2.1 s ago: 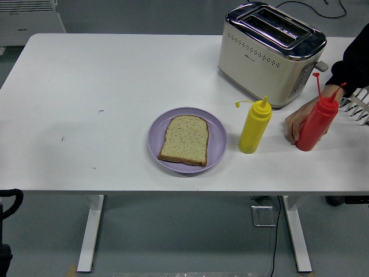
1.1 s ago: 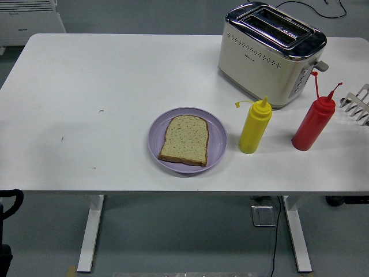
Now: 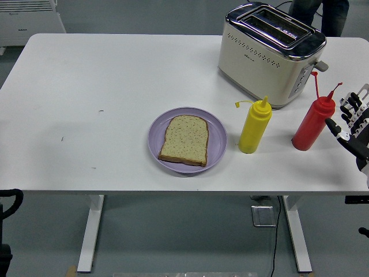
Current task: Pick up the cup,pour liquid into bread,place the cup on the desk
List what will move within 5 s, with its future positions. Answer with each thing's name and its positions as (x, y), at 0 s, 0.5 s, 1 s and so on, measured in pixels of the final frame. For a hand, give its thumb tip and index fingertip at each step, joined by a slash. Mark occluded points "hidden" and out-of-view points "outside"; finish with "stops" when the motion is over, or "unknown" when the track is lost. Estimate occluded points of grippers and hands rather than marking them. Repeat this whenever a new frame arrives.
red squeeze bottle: (314, 122) (314, 122) (314, 122) (314, 122) (315, 123) (321, 125) (329, 112) (349, 70) (319, 33) (278, 26) (264, 30)
black and white robot hand: (327, 120)/(352, 94) (309, 118)/(336, 93) (295, 114)/(325, 91) (291, 110)/(312, 93) (296, 107)/(308, 101) (301, 105)/(312, 108) (307, 92)/(318, 96) (319, 55)/(333, 57) (292, 46)/(321, 10) (257, 44)/(266, 8) (243, 51)/(238, 17)

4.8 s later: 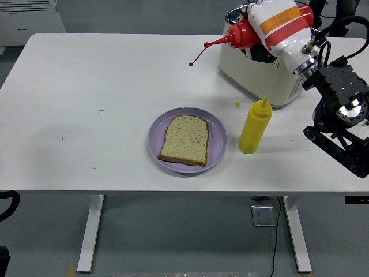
red squeeze bottle: (265, 29) (263, 31) (249, 45) (239, 54) (260, 33) (312, 19) (345, 27) (349, 62) (346, 89) (332, 111) (313, 117)
black and white robot hand: (243, 50)/(240, 16) (242, 53)/(235, 18) (232, 67)/(224, 34) (225, 77)/(211, 47) (239, 52)/(234, 21) (289, 19)/(297, 8) (327, 6)/(342, 8) (338, 29)/(349, 36) (330, 64)/(341, 69) (314, 88)/(325, 92) (297, 95)/(306, 99)

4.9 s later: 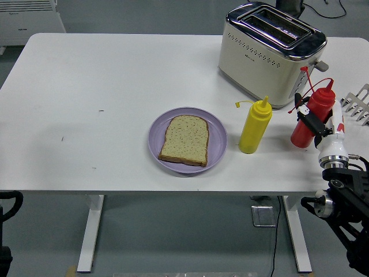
red squeeze bottle: (314, 117) (311, 118) (311, 121) (311, 121) (312, 122) (311, 123) stops
black and white robot hand: (297, 95)/(306, 99) (295, 96)/(304, 100) (295, 99)/(304, 103) (297, 99)/(306, 103) (297, 101)/(306, 104) (295, 105)/(303, 105) (294, 111)/(301, 106) (292, 115)/(301, 106) (291, 121)/(306, 109) (294, 128)/(320, 109) (310, 133)/(341, 107)

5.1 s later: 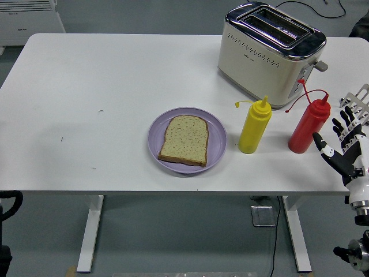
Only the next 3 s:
black and white robot hand: (315, 134)/(347, 107) (355, 145)/(359, 105) outside outside outside outside outside

